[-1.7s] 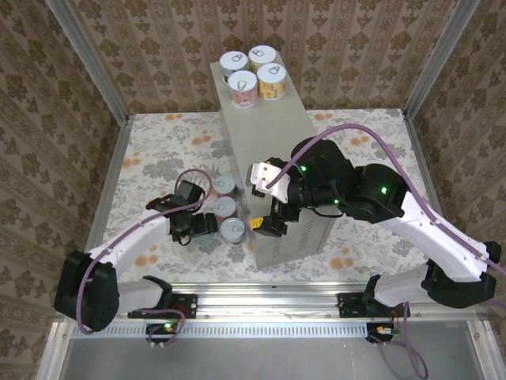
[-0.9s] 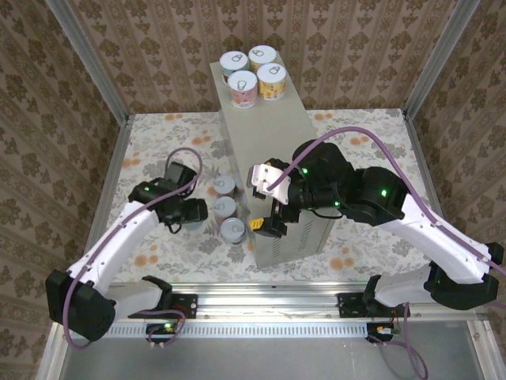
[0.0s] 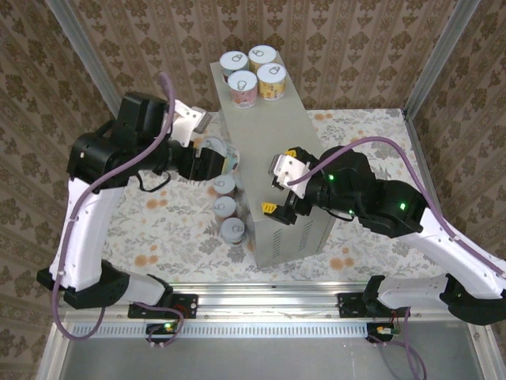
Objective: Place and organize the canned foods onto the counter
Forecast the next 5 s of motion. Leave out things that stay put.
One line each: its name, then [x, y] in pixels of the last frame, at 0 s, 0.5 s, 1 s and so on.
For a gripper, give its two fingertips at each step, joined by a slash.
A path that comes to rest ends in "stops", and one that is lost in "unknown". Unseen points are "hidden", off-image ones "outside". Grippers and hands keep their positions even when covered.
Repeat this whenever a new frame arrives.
light blue can: [219, 156] [241, 161] [254, 164] [257, 165] [263, 160] [267, 156] [265, 152] [261, 148] [259, 145] [262, 133] [266, 121]
robot's left gripper: [204, 154]/[223, 163] [232, 155]/[246, 169] [244, 160]/[257, 176] [249, 158]/[262, 174] [257, 151]/[270, 167] [263, 148]/[276, 164] [252, 139]/[269, 155] [249, 133]/[269, 150] [205, 128]/[234, 148] [184, 144]/[213, 160] [179, 147]/[207, 160]
robot's right gripper: [264, 202]/[280, 163] [258, 190]/[274, 152] [248, 183]/[261, 152] [250, 181]/[264, 156] [252, 177]/[268, 157] [257, 174]/[277, 153] [289, 169]/[317, 144] [284, 167]/[310, 142] [264, 159]/[289, 136] [252, 150]/[274, 130] [252, 139]/[270, 125]

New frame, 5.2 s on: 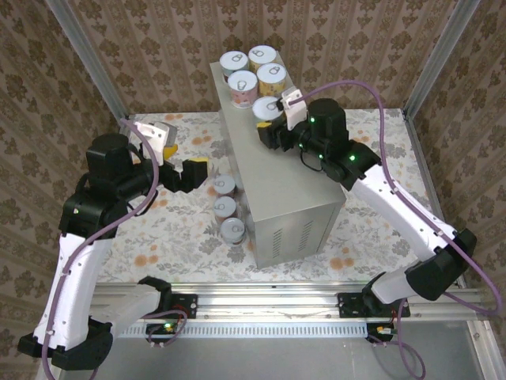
light blue can: [268, 116] [279, 99] [280, 98] [282, 98] [283, 100] [288, 99] [288, 99] [288, 99] [285, 100] stops
robot's left gripper: [178, 147]/[207, 161] [180, 149]/[208, 162] [183, 147]/[211, 159] [185, 147]/[212, 159] [186, 145]/[212, 157] [189, 142]/[215, 153] [193, 140]/[219, 151] stops
robot's right gripper: [261, 124]/[280, 112] [273, 106]/[291, 97] [274, 105]/[292, 96] [276, 106]/[295, 96] [274, 108]/[297, 96] [311, 97]/[342, 87] [316, 97]/[345, 91] [307, 95]/[332, 87] [303, 97]/[327, 88] [301, 99]/[326, 89] [307, 98]/[334, 88]

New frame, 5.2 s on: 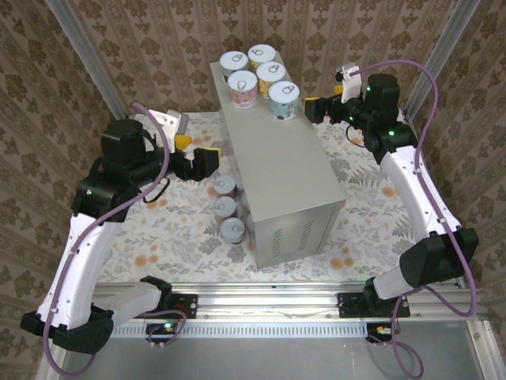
robot's left gripper: [192, 140]/[219, 152] [192, 140]/[219, 152] [193, 144]/[220, 155] [195, 173]/[221, 179] [199, 199]/[225, 201] [208, 208]/[233, 210] [211, 210]/[235, 211] [203, 209]/[227, 210] [202, 208]/[222, 209] [198, 205]/[216, 207] [192, 185]/[210, 189]
robot's right gripper: [307, 100]/[334, 89] [301, 103]/[327, 93] [302, 105]/[329, 94] [292, 142]/[320, 116] [266, 180]/[287, 147] [265, 179]/[286, 146] [263, 180]/[284, 147] [263, 181]/[283, 148] [263, 181]/[283, 148] [260, 185]/[279, 151] [258, 198]/[269, 161]

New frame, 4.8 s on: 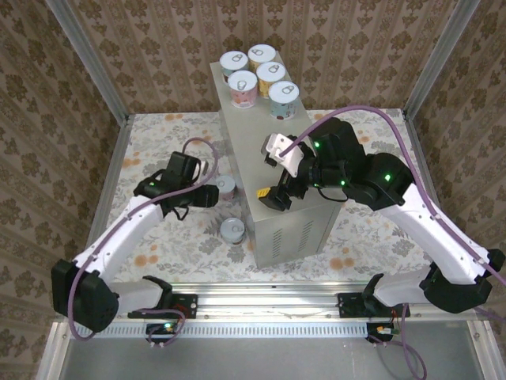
orange can: hidden hidden [221, 186] [228, 189] [229, 185] [235, 173] [239, 165] [242, 159] [248, 143] [252, 128] [250, 121]
robot's left gripper: [195, 192]/[213, 195] [194, 176]/[211, 183] [207, 184]/[218, 197] [215, 185]/[223, 201] [216, 181]/[224, 197] [224, 168]/[234, 187] [236, 148]/[246, 167] [239, 146]/[249, 160] [239, 126]/[256, 138] [245, 112]/[265, 124] [237, 111]/[264, 125]
robot's right gripper: [259, 191]/[273, 155] [259, 204]/[269, 166] [252, 203]/[259, 165] [234, 212]/[238, 175] [230, 207]/[233, 180] [231, 199]/[238, 174] [230, 188]/[242, 167] [233, 183]/[251, 155] [286, 151]/[315, 128] [297, 136]/[329, 118] [298, 117]/[330, 104]

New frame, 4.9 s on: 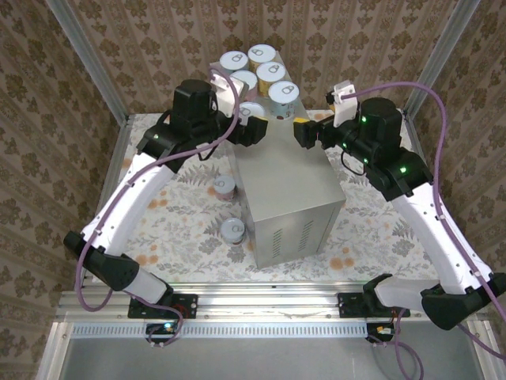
orange can: [250, 121] [249, 122] [254, 120] [254, 115] [253, 113] stops
robot's left gripper: [237, 107]/[265, 122] [233, 119]/[260, 133] [240, 119]/[261, 131] [241, 114]/[262, 125] [240, 110]/[261, 120] [240, 109]/[261, 120] [241, 109]/[262, 120] [242, 109]/[264, 119] [243, 108]/[265, 119] [229, 108]/[257, 120] [185, 149]/[215, 150]
robot's right gripper: [298, 119]/[330, 105] [305, 107]/[339, 95] [315, 95]/[350, 88] [324, 85]/[357, 82] [320, 88]/[352, 84] [320, 89]/[353, 85] [321, 88]/[354, 85] [322, 88]/[355, 85] [324, 88]/[356, 84] [323, 88]/[355, 85] [320, 91]/[353, 87]

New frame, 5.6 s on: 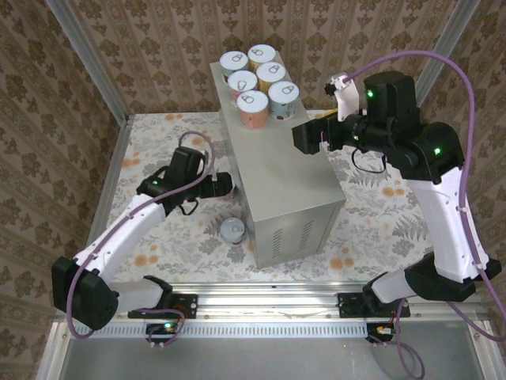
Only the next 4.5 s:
pink can: [225, 188] [225, 188] [225, 188] [226, 187] [224, 187] [219, 184] [198, 157] [216, 144] [254, 148] [266, 142]
robot's left gripper: [198, 185]/[226, 182] [207, 205]/[233, 202] [208, 207]/[234, 206] [208, 203]/[233, 205] [211, 190]/[233, 195] [209, 185]/[226, 190] [187, 160]/[207, 165] [203, 145]/[220, 157] [240, 146]/[256, 161] [254, 139]/[269, 155]
robot's right gripper: [295, 130]/[325, 117] [301, 137]/[332, 123] [303, 148]/[335, 135] [296, 165]/[327, 150] [293, 172]/[323, 155] [289, 179]/[318, 159] [283, 187]/[308, 162] [277, 186]/[299, 158] [293, 169]/[324, 147] [294, 164]/[327, 145]

